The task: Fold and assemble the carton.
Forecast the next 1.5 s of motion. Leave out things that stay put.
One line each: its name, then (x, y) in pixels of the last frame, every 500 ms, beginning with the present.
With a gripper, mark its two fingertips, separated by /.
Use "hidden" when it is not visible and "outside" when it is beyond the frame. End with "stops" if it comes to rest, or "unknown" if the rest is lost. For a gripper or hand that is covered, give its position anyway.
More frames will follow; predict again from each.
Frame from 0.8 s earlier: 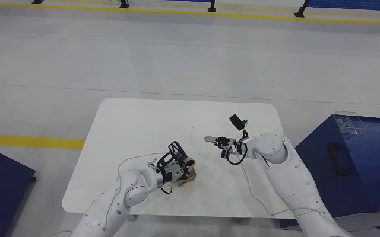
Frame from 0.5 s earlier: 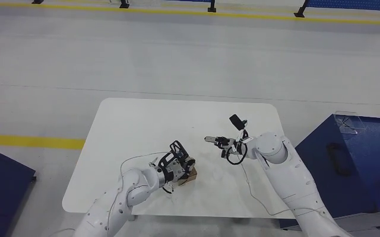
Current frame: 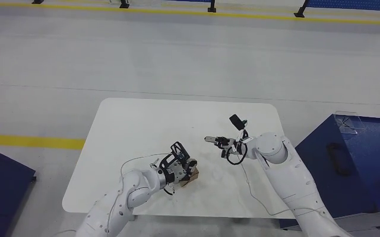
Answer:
robot's left gripper: (197, 164)/(198, 164) (198, 163)/(198, 164) (186, 149)/(191, 155) (174, 142)/(198, 167)

